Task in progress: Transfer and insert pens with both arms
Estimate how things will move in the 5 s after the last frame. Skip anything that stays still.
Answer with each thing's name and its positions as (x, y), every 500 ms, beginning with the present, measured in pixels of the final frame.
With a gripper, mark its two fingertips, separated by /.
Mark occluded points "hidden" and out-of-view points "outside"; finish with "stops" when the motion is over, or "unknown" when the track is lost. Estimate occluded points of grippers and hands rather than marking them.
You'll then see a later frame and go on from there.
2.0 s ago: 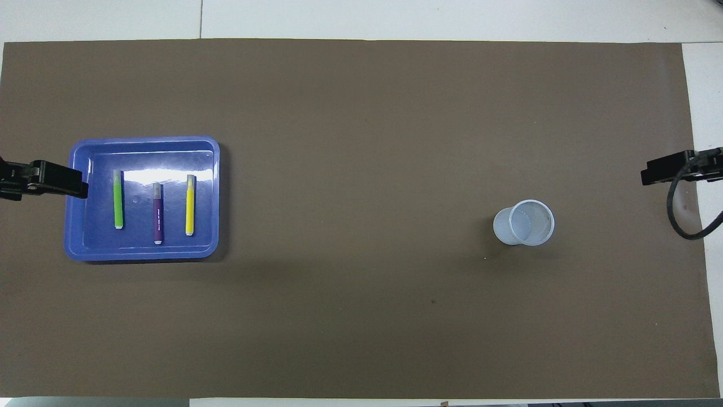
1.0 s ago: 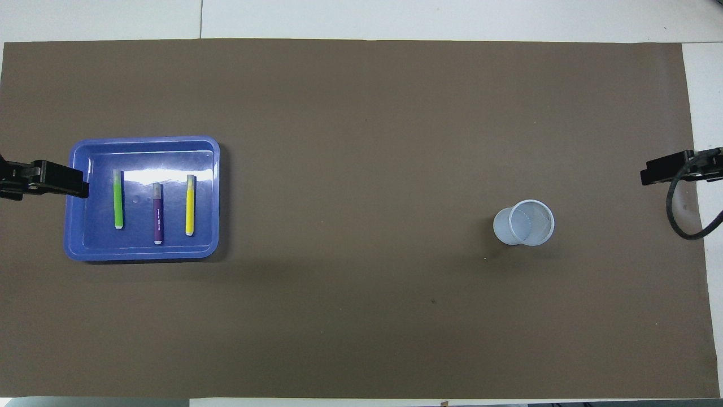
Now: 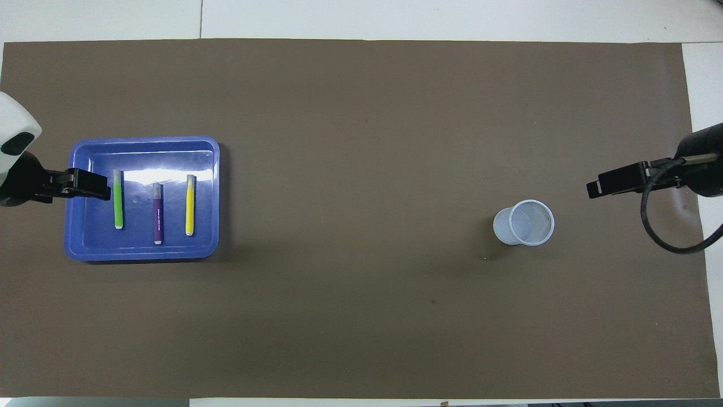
green pen: (119, 199) (119, 199) (119, 199) (119, 199) (119, 199) (121, 199) (119, 199) (119, 191) (191, 204) (268, 217) (320, 225)
robot's left gripper: (100, 199)/(48, 201) (100, 203)/(55, 203) (124, 198)/(85, 197) (133, 199)/(99, 197) (132, 200)/(102, 199) (122, 199)/(115, 199) (121, 199)/(114, 199) (116, 187)/(108, 189) (185, 197)/(179, 203) (280, 213)/(278, 222) (320, 217)/(319, 227)
robot's right gripper: (619, 187)/(573, 190) (567, 209)/(530, 194) (519, 208)/(482, 191) (473, 217)/(444, 193) (457, 220)/(426, 196) (453, 221)/(422, 194) (449, 220)/(419, 194) (443, 221)/(412, 194) (438, 219)/(409, 189) (383, 226)/(353, 192) (366, 242)/(331, 214)

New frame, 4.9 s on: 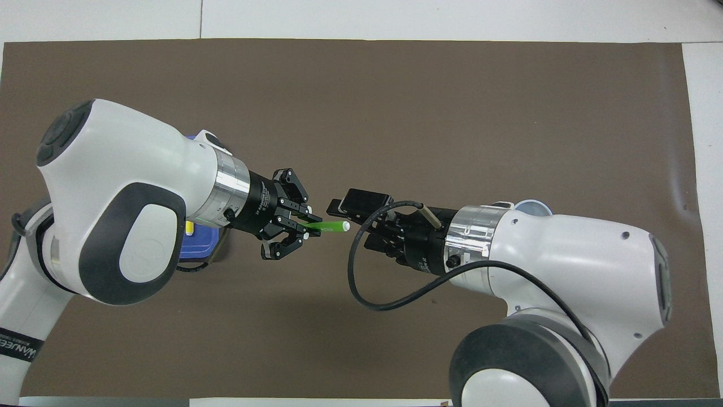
green pen: (321, 225) (318, 223) (320, 225) (320, 224) (320, 224) (320, 224) (319, 223) (318, 223) (317, 223) (446, 219) (529, 211)
robot's left gripper: (321, 220)/(320, 230) (316, 215)/(315, 225) (319, 219)/(317, 228) (319, 218)/(317, 228) (320, 217)/(318, 227) (320, 217)/(318, 227) (320, 217)/(318, 226) (319, 215)/(317, 226) (316, 192)/(306, 246) (291, 189)/(273, 241) (212, 176)/(185, 218)
robot's right gripper: (364, 243)/(329, 213) (366, 240)/(336, 216) (362, 231)/(339, 212) (359, 227)/(336, 210) (349, 234)/(327, 219) (347, 234)/(327, 220) (342, 228)/(333, 222) (341, 227)/(334, 222) (348, 228)/(340, 223) (477, 218)/(468, 218) (559, 204)/(549, 207)

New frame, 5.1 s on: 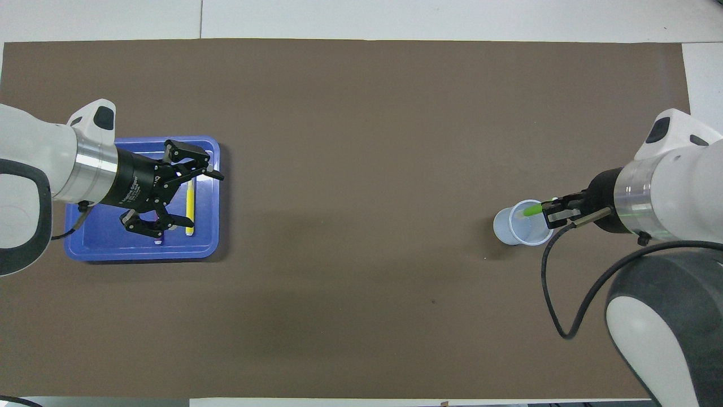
green pen: (539, 209) (549, 212) (541, 220) (535, 224) (531, 227) (528, 226) (528, 219) (525, 218) (523, 219) (523, 219) hidden
purple pen: (158, 214) (158, 214) (158, 214) (158, 214) (158, 214) (158, 214) (159, 214) (153, 209) (162, 203) (196, 195) (248, 194)
robot's left gripper: (198, 178)/(168, 216) (154, 186)/(114, 202) (159, 199)/(120, 196) (169, 209)/(131, 204) (174, 208)/(136, 203) (174, 208)/(145, 205) (162, 205)/(155, 204) (156, 203)/(149, 202) (161, 192)/(154, 195) (199, 181)/(194, 188) (255, 190)/(252, 200)
robot's right gripper: (564, 201)/(554, 204) (566, 213)/(556, 215) (561, 211)/(552, 213) (559, 215)/(550, 216) (551, 221)/(542, 222) (549, 226)/(540, 228) (557, 226)/(531, 230) (570, 215)/(524, 220) (560, 236)/(516, 231) (503, 229)/(464, 205) (436, 227)/(399, 192)

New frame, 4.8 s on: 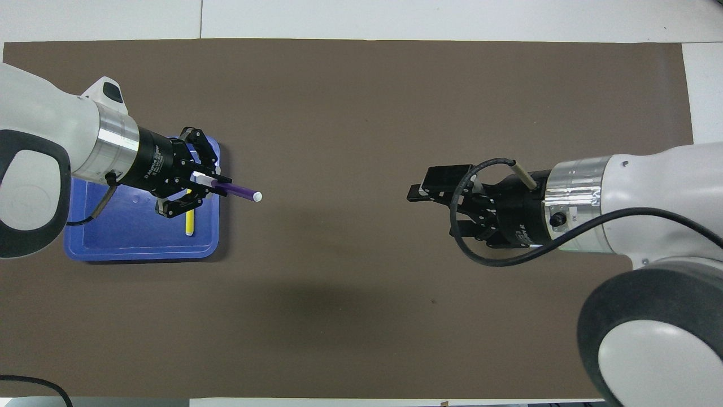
purple pen: (229, 188) (282, 206) (313, 218) (320, 219) (321, 219) (322, 219) (322, 219) (322, 217) (449, 215) (497, 215) (525, 215)
robot's left gripper: (224, 180)/(221, 189) (290, 205)/(288, 216) (309, 214)/(308, 224) (314, 213)/(312, 223) (314, 213)/(312, 223) (314, 213)/(312, 223) (315, 213)/(313, 224) (316, 199)/(312, 236) (297, 186)/(284, 241) (243, 192)/(214, 234) (191, 190)/(154, 211)
robot's right gripper: (452, 227)/(414, 195) (418, 228)/(381, 190) (380, 233)/(341, 201) (361, 239)/(322, 217) (353, 233)/(327, 218) (353, 226)/(332, 214) (344, 220)/(337, 216) (350, 219)/(343, 215) (465, 213)/(456, 213) (576, 192)/(568, 197) (565, 208)/(557, 213)

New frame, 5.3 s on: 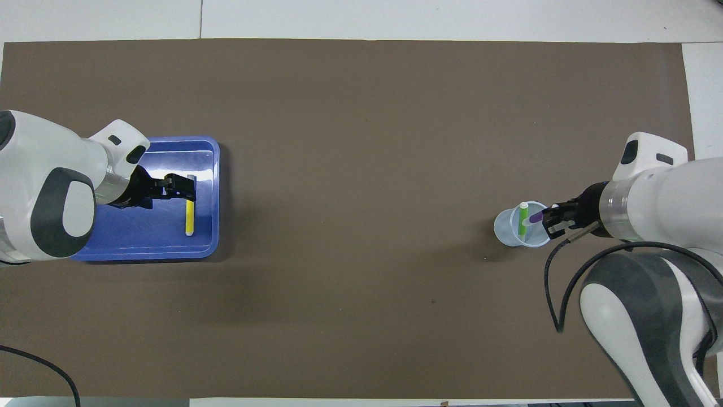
purple pen: (542, 215) (532, 217) (519, 227) (527, 235) hidden hidden hidden hidden hidden hidden hidden
yellow pen: (190, 205) (190, 205) (190, 205) (184, 206) (178, 207) (185, 213) (245, 214) (318, 223) (331, 226) (343, 229) (344, 229)
robot's left gripper: (191, 194)/(151, 202) (195, 192)/(156, 190) (200, 192)/(169, 190) (188, 188)/(181, 188) (181, 191)/(174, 190) (182, 195)/(174, 198) (233, 196)/(227, 204) (309, 215)/(306, 225) (325, 221)/(323, 231) stops
robot's right gripper: (555, 210)/(547, 214) (542, 209)/(534, 213) (566, 203)/(527, 225) (553, 233)/(510, 237) (493, 228)/(455, 208) (463, 226)/(427, 201) (425, 224)/(390, 193) (401, 232)/(365, 200) (388, 231)/(358, 207) (376, 233)/(353, 216) (374, 231)/(356, 217)

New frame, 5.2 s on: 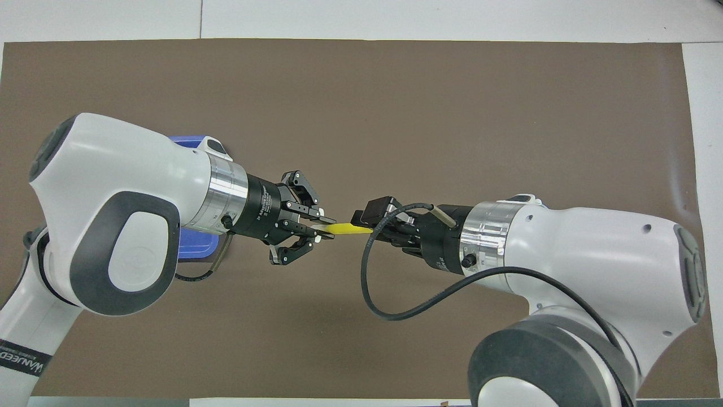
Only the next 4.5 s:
yellow pen: (343, 228) (340, 226) (353, 233) (555, 226) (557, 223) (554, 223) (543, 229) (532, 235) stops
robot's left gripper: (327, 220)/(326, 230) (330, 217)/(328, 237) (327, 196)/(320, 254) (322, 192)/(314, 249) (314, 183)/(305, 240) (256, 176)/(233, 226) (185, 195)/(134, 221) (118, 207)/(50, 206) (106, 207)/(42, 207) (110, 196)/(46, 195)
robot's right gripper: (370, 227)/(362, 220) (369, 226)/(362, 221) (437, 231)/(428, 229) (584, 214)/(575, 217) (583, 210)/(574, 214) (571, 214)/(562, 218) (571, 221)/(560, 226) (590, 212)/(552, 229) (636, 199)/(585, 219) (689, 191)/(627, 203)

